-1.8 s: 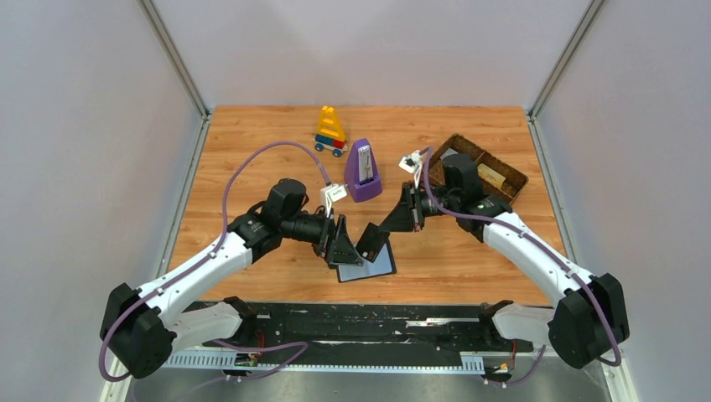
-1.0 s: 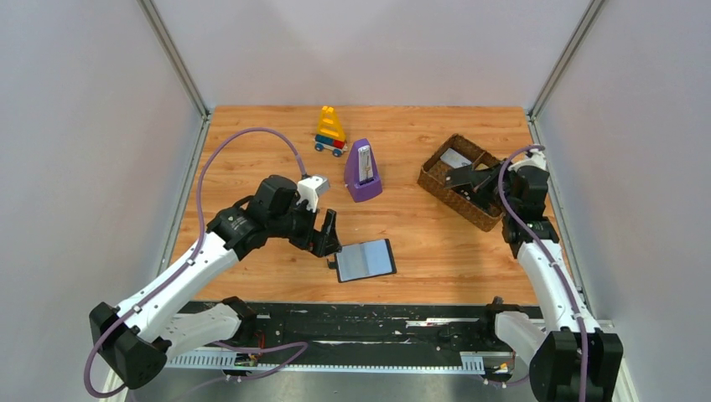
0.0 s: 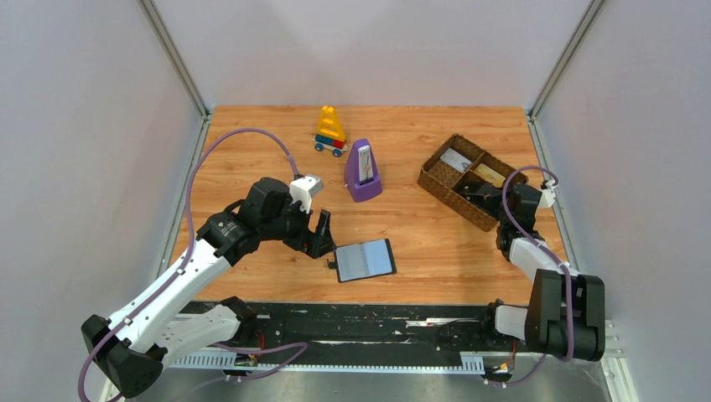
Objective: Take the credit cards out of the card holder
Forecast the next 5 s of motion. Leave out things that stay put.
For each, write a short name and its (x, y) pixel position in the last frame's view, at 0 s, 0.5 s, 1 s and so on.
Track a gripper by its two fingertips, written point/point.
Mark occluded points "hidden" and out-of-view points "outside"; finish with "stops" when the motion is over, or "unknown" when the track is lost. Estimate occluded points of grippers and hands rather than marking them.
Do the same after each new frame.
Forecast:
robot's left gripper: (311, 234)/(336, 248) (312, 235)/(336, 248) (312, 235)/(336, 248) (312, 235)/(336, 249) (312, 235)/(336, 248) (306, 235)/(333, 246) (311, 246)/(338, 251) (326, 257)/(344, 259) (337, 265)/(337, 265) (340, 258)/(340, 258) (340, 258)/(340, 258)
robot's right gripper: (488, 188)/(488, 188) (485, 188)/(485, 188) (479, 188)/(479, 190) (478, 188)/(479, 192) (478, 187)/(482, 193) (482, 188)/(487, 195) (472, 180)/(477, 186) (421, 206)/(428, 209) (377, 241)/(390, 241) (354, 258)/(370, 255) (350, 263)/(365, 259)

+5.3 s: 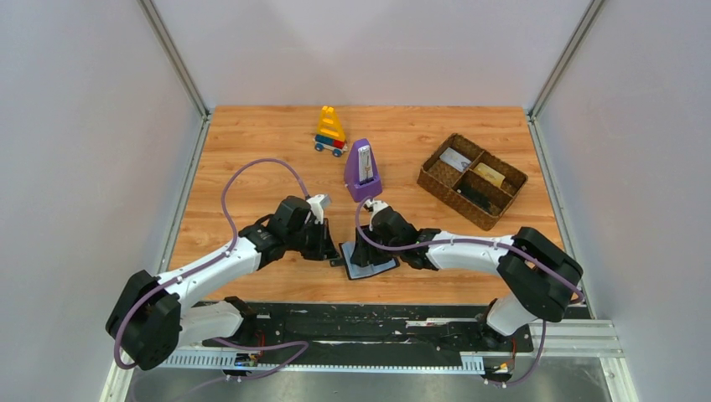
robot's left gripper: (339, 256)/(339, 256) (335, 258)/(335, 258) (333, 258)/(333, 258) (332, 261)/(332, 261) (329, 252)/(335, 252) (336, 249)/(344, 249) (342, 258)/(346, 258) (348, 257)/(352, 257) (353, 256)/(357, 255) (342, 258)/(348, 257) (343, 258)/(349, 257)
robot's right gripper: (353, 259)/(363, 257) (358, 254)/(370, 252) (372, 250)/(372, 250) (373, 251)/(377, 251) (374, 249)/(387, 248) (372, 246)/(384, 246) (370, 251)/(382, 251) (369, 252)/(379, 252) stops

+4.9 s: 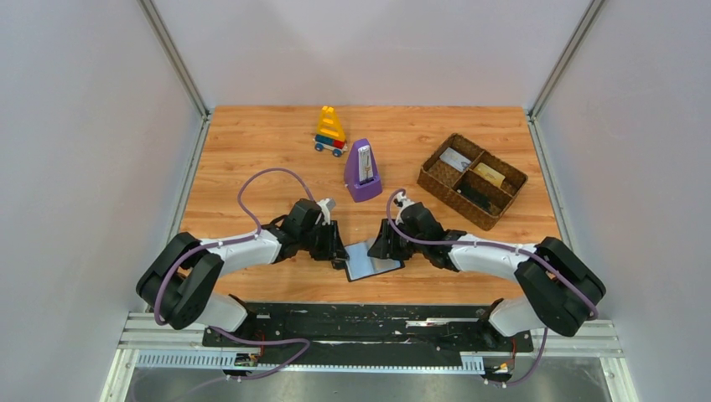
robot's right gripper: (369, 254)/(378, 254) (365, 258)/(375, 258) (373, 249)/(386, 250) (370, 250)/(382, 250) (357, 259)/(367, 259) (356, 254)/(365, 253) (373, 244)/(386, 244) (371, 249)/(382, 249) (365, 251)/(375, 251) (350, 260)/(359, 260) (369, 242)/(375, 242)

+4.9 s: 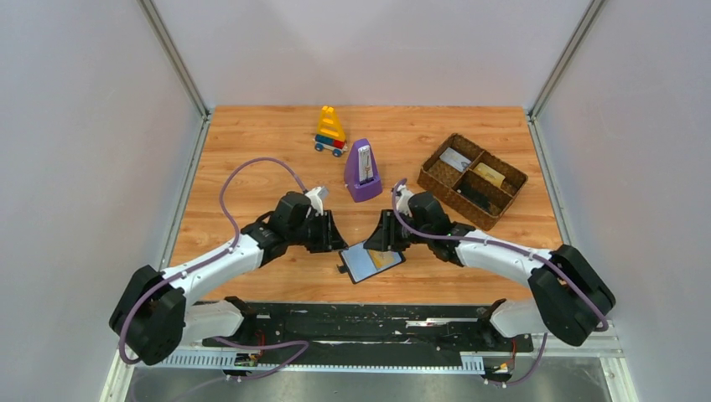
gold credit card: (380, 254) (379, 253) (379, 253) (379, 252) (379, 252) (379, 253) (379, 255) (377, 259) (374, 261) (370, 262) (358, 262)
robot's left gripper: (342, 247)/(348, 247) (353, 249)/(359, 248) (359, 247)/(366, 245) (360, 243)/(367, 242) (362, 242)/(368, 240) (367, 240)/(369, 240) (368, 242)/(368, 242) (364, 245)/(364, 245) (362, 248)/(362, 248) (357, 249)/(357, 249) (347, 247)/(347, 247)
robot's right gripper: (365, 246)/(372, 245) (388, 241)/(395, 241) (389, 242)/(392, 242) (389, 242)/(391, 242) (389, 242)/(391, 242) (389, 242)/(391, 242) (389, 241)/(390, 242) (391, 242)/(393, 242) (380, 243)/(381, 244) (379, 248)/(379, 248) (381, 240)/(382, 240)

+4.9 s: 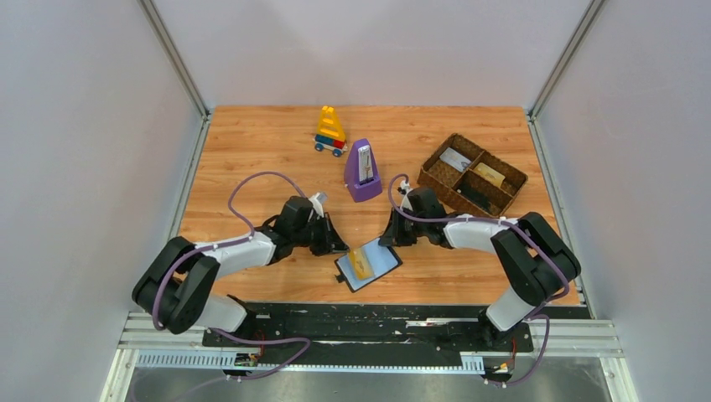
gold credit card: (360, 263) (354, 253) (352, 241) (352, 236) (355, 243) (358, 252) (357, 246) (359, 225) (361, 221) (409, 180) (467, 161)
robot's left gripper: (348, 249)/(348, 249) (336, 240)/(336, 240) (337, 228)/(337, 228) (337, 224)/(337, 224) (334, 231)/(345, 230) (344, 243)/(353, 245) (352, 239)/(352, 239) (350, 219)/(350, 219) (347, 219)/(350, 217) (335, 226)/(351, 221) (310, 220)/(337, 222)
robot's right gripper: (380, 242)/(381, 242) (378, 231)/(383, 231) (366, 238)/(374, 238) (362, 243)/(362, 243) (367, 250)/(367, 250) (371, 257)/(371, 257) (367, 244)/(372, 241) (371, 232)/(374, 232) (371, 227)/(371, 227) (419, 182)/(419, 182) (485, 162)/(485, 162)

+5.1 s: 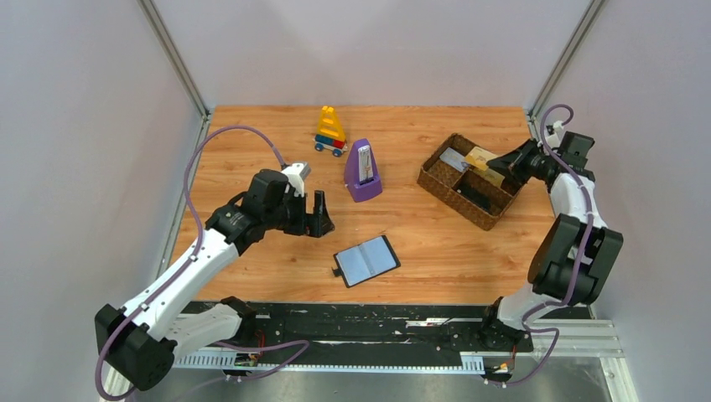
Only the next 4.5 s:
gold credit card: (482, 160) (490, 162) (489, 167) (489, 169) (488, 171) (488, 172) (489, 174) (489, 174) hidden hidden
robot's left gripper: (306, 224)/(334, 227) (298, 228)/(327, 236) (297, 227)/(325, 236) (296, 227)/(325, 235) (296, 226)/(324, 235) (295, 226)/(324, 235) (295, 225)/(324, 234) (296, 226)/(324, 234) (299, 216)/(326, 224) (288, 214)/(313, 224)
robot's right gripper: (489, 162)/(489, 162) (499, 164)/(499, 164) (498, 168)/(498, 168) (496, 170)/(496, 170) (495, 169)/(497, 172) (496, 167)/(500, 173) (502, 162)/(507, 170) (475, 145)/(488, 157) (393, 199)/(420, 197) (420, 216)/(446, 215)

